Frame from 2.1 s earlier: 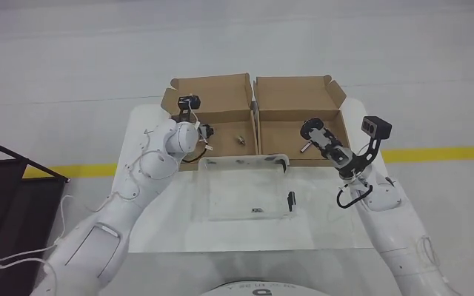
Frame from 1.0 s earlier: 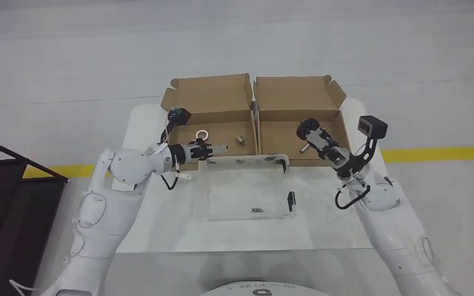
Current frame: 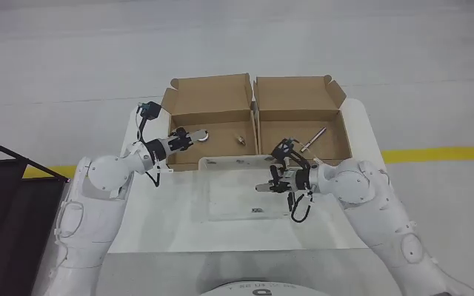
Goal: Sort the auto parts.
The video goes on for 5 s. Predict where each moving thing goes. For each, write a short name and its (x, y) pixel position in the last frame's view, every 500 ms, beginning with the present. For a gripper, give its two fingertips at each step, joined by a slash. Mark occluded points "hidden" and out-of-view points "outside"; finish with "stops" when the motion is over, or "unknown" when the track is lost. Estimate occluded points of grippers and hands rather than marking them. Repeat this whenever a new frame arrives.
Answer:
metal elbow fitting: (257, 210) (257, 210) (257, 211) (258, 212) (258, 210) (258, 209) (258, 209) (258, 207) (258, 203) (258, 199) (262, 184)
robot's right gripper: (255, 191)/(271, 171) (257, 208)/(269, 189) (256, 212)/(265, 197) (253, 216)/(261, 201) (254, 200)/(256, 196) (254, 207)/(262, 194) (252, 212)/(260, 198) (254, 199)/(261, 188) (251, 212)/(258, 200) (254, 201)/(255, 199) (247, 179)/(248, 177)

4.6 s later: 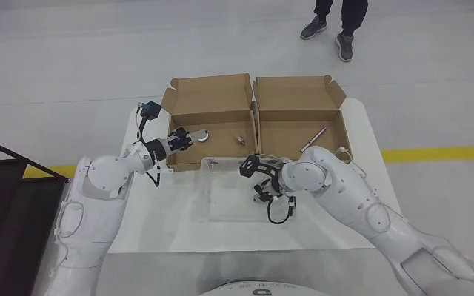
metal elbow fitting: (258, 198) (263, 180) (268, 162) (273, 159) (279, 159) (284, 159) (298, 149) (311, 139) (324, 129) (311, 135) (298, 141)
robot's left gripper: (186, 135)/(206, 132) (186, 135)/(206, 132) (186, 135)/(206, 132) (183, 135)/(203, 131) (169, 131)/(185, 120) stops
robot's right gripper: (254, 198)/(255, 196) (247, 170)/(247, 169) (267, 150)/(266, 150) (262, 155)/(260, 154) (290, 154)/(285, 154) (287, 140)/(283, 140) (295, 119)/(291, 117) (314, 106)/(312, 105) (325, 117)/(325, 118) (319, 122)/(320, 123) (313, 121)/(317, 127)

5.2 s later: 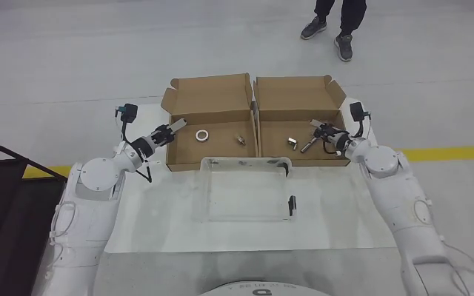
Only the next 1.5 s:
robot's left gripper: (169, 131)/(185, 120) (169, 131)/(185, 120) (163, 130)/(176, 115) (163, 130)/(176, 115)
robot's right gripper: (310, 119)/(316, 127) (325, 106)/(320, 106) (340, 110)/(326, 108) (340, 110)/(326, 108)

